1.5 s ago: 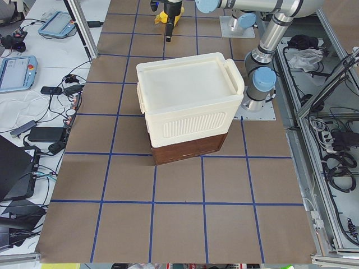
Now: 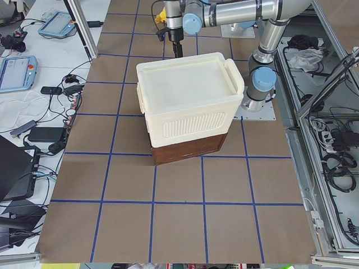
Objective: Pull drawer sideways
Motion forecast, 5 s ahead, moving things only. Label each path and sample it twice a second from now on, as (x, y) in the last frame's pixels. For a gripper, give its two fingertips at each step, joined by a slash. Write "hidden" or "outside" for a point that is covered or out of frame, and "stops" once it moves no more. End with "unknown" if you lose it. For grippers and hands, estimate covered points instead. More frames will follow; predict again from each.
black two-finger gripper: (180, 66)/(179, 61) (178, 74)/(177, 69) (176, 82)/(175, 77) (175, 88)/(174, 83) (176, 93)/(175, 87) (176, 95)/(176, 89) (176, 97)/(176, 92) (176, 98)/(176, 93) stops

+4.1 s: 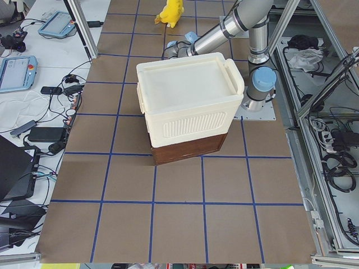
black two-finger gripper: (176, 97)/(176, 95) (176, 97)/(176, 95) (176, 97)/(176, 95) (176, 97)/(176, 95) (176, 97)/(176, 95) (176, 97)/(175, 94) (176, 96)/(175, 94) (176, 93)/(175, 91) (176, 91)/(175, 89) (176, 89)/(175, 87) (176, 88)/(175, 86)

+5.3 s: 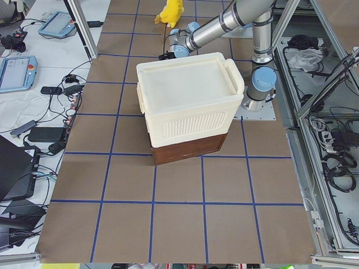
black two-finger gripper: (176, 87)/(175, 85) (175, 87)/(175, 83) (175, 87)/(175, 82) (174, 85)/(173, 79) (171, 79)/(170, 73) (169, 64)/(169, 59) (169, 51)/(169, 46) (170, 46)/(170, 42) (171, 43)/(171, 39) stops

